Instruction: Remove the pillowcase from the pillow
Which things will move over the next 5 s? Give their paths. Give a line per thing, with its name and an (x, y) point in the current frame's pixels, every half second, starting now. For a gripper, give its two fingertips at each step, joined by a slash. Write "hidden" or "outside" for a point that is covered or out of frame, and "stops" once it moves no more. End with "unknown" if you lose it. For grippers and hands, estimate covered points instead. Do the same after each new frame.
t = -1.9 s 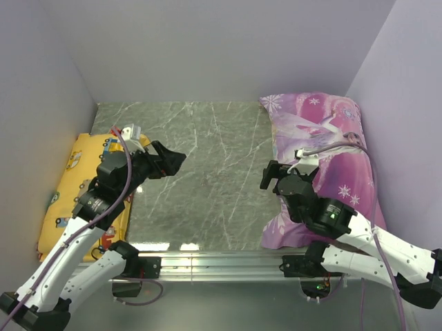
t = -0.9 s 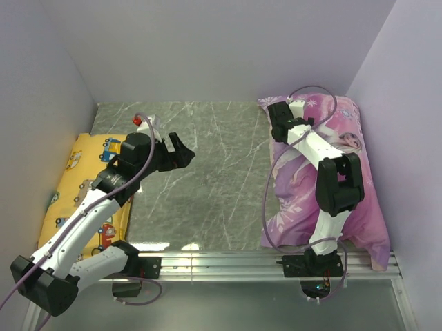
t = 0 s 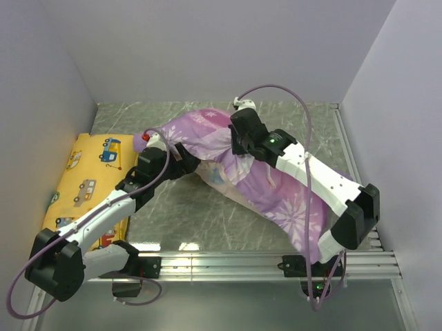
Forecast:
pink and purple pillowcase: (252, 172) (249, 174) (238, 159) (223, 149) (225, 140) (226, 161) (244, 164) (250, 164) (250, 165) (251, 164) (255, 160)
robot's left gripper: (181, 166)/(199, 160) (186, 158)/(186, 158) (193, 139)/(193, 139) (184, 129)/(184, 129) (186, 107)/(186, 107) (191, 133)/(191, 132) (208, 142)/(217, 136) (181, 131)/(200, 120) (166, 184)/(184, 176) (178, 186)/(179, 186) (174, 177)/(174, 177)
robot's right gripper: (235, 144)/(235, 144) (232, 150)/(232, 150) (236, 115)/(236, 115) (205, 133)/(205, 133) (205, 120)/(218, 117) (221, 106)/(242, 105) (233, 168)/(248, 167) (235, 165)/(246, 165) (213, 169)/(232, 166) (197, 186)/(214, 179) (242, 176)/(242, 176)

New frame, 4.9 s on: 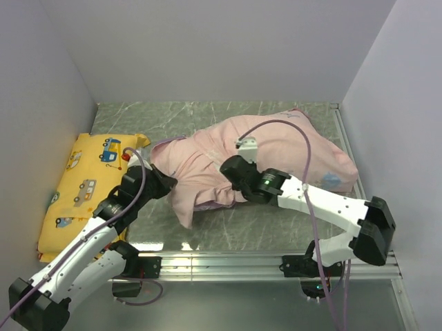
pink and purple pillowcase: (256, 160) (252, 160) (251, 160) (251, 159) (254, 158) (260, 152) (261, 152) (261, 151) (256, 148) (253, 152) (250, 155)
white pillow: hidden (254, 159) (254, 159) (254, 159) (256, 157) (261, 152) (262, 151) (261, 150) (255, 148) (253, 152) (251, 155)
robot's left gripper: (175, 180)/(175, 180) (173, 173)/(173, 173) (167, 160)/(185, 155) (187, 174)/(210, 173) (191, 172)/(195, 171) (157, 170)/(158, 170) (194, 171)/(215, 168) (214, 165)/(215, 165) (167, 163)/(167, 163) (176, 190)/(176, 190) (169, 187)/(169, 187)
robot's right gripper: (239, 176)/(239, 176) (229, 185)/(229, 185) (224, 188)/(224, 188) (223, 187)/(223, 187) (227, 181)/(227, 181) (242, 177)/(242, 177) (236, 180)/(236, 180) (237, 180)/(237, 180) (224, 168)/(224, 168) (227, 185)/(227, 186) (224, 174)/(236, 173)

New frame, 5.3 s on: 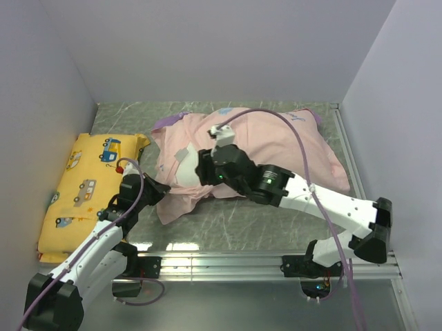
pink and purple pillowcase: (249, 156) (247, 156) (247, 157) (246, 156) (247, 152) (253, 145) (255, 149) (259, 156) (261, 157) (266, 157) (271, 158)
white pillow: (249, 155) (249, 155) (248, 155) (247, 154) (247, 150) (253, 144) (255, 149) (258, 159) stops
robot's left gripper: (168, 187)/(168, 187) (168, 187)/(168, 187) (167, 187)/(167, 187) (165, 187)/(165, 187) (166, 187)/(166, 187) (174, 180)/(174, 180) (183, 178)/(183, 178) (171, 183)/(176, 179) (159, 164)/(174, 157) (171, 168)/(184, 165) (165, 158)/(165, 158)
robot's right gripper: (196, 169)/(209, 165) (183, 191)/(200, 182) (183, 184)/(202, 177) (178, 178)/(198, 172) (198, 168)/(198, 168) (219, 148)/(219, 148) (222, 158)/(222, 158) (219, 192)/(219, 192) (220, 189)/(220, 189) (223, 187)/(223, 187) (241, 186)/(241, 186)

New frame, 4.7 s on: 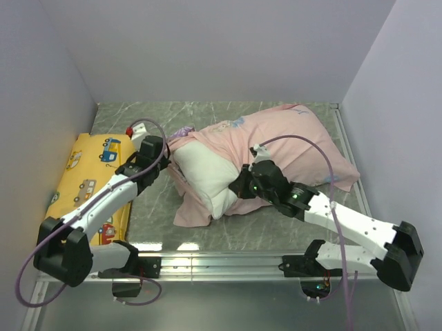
pink and purple pillowcase: (268, 159) (273, 158) (267, 163) (244, 151) (246, 150) (246, 152) (244, 150) (245, 147) (247, 143) stops
white pillow: (257, 159) (256, 161) (248, 161) (231, 150) (228, 153) (223, 154) (218, 148) (218, 142) (218, 136) stops
robot's left gripper: (161, 158)/(161, 158) (177, 159)/(177, 158) (181, 164)/(195, 154) (151, 156)/(168, 142) (160, 143)/(175, 131) (148, 119)/(164, 105) (135, 127)/(150, 111) (160, 161)/(175, 147) (183, 151)/(185, 149) (180, 148)/(180, 148) (178, 147)/(179, 147)
robot's right gripper: (231, 186)/(231, 186) (245, 187)/(245, 187) (229, 175)/(229, 175) (228, 161)/(228, 161) (241, 162)/(241, 162) (219, 170)/(219, 170) (202, 152)/(202, 152) (196, 144)/(196, 144) (192, 148)/(192, 148) (206, 145)/(224, 145) (240, 152)/(242, 152)

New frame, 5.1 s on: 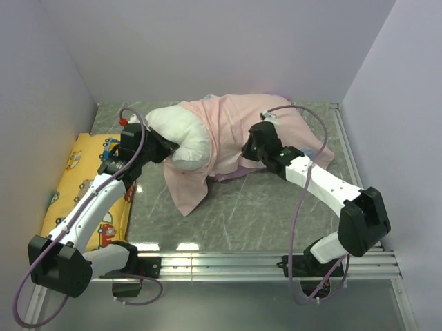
pink and purple pillowcase: (247, 140) (243, 141) (252, 143) (257, 143) (261, 149) (269, 165) (278, 161) (276, 159) (275, 155) (270, 162) (263, 147)
white pillow: (218, 134) (209, 131) (217, 149) (220, 154) (224, 156) (231, 161) (231, 156) (227, 154) (223, 151) (221, 154) (216, 147)
robot's left gripper: (176, 146)/(176, 145) (152, 136)/(152, 136) (181, 178)/(182, 178) (182, 190)/(183, 189) (182, 188)/(182, 188) (179, 183)/(179, 183) (178, 173)/(178, 173) (174, 170)/(175, 169) (170, 164)/(170, 164) (168, 133)/(168, 132) (153, 139)/(168, 125)
robot's right gripper: (244, 149)/(244, 149) (285, 143)/(285, 143) (253, 144)/(268, 147) (206, 135)/(222, 130) (253, 118)/(253, 118) (254, 124)/(270, 128) (249, 184)/(265, 185) (246, 193)/(260, 198) (260, 174)/(260, 174) (251, 111)/(251, 111) (218, 125)/(218, 125)

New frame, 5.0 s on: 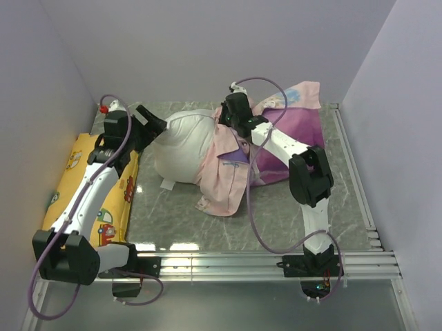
pink and purple pillowcase: (262, 146) (259, 145) (259, 147) (259, 150) (255, 149) (255, 142) (253, 141) (258, 148) (252, 153) (248, 155) (248, 154)
white pillow: (215, 147) (211, 143) (211, 143) (212, 143) (210, 145) (207, 143) (198, 143) (198, 144) (205, 141) stops
robot's left gripper: (152, 138)/(167, 124) (164, 175)/(182, 164) (179, 169)/(179, 168) (177, 167)/(177, 167) (177, 162)/(177, 162) (176, 160)/(176, 160) (167, 150)/(167, 150) (150, 135)/(150, 135) (153, 122)/(168, 113) (181, 126)/(202, 118) (191, 131)/(191, 131)
robot's right gripper: (218, 125)/(218, 125) (215, 121)/(216, 122) (208, 126)/(217, 125) (219, 111)/(239, 110) (247, 138)/(269, 138) (244, 159)/(264, 160) (263, 149)/(263, 149) (288, 150)/(288, 150) (262, 179)/(262, 179) (258, 180)/(258, 180) (254, 176)/(264, 177)

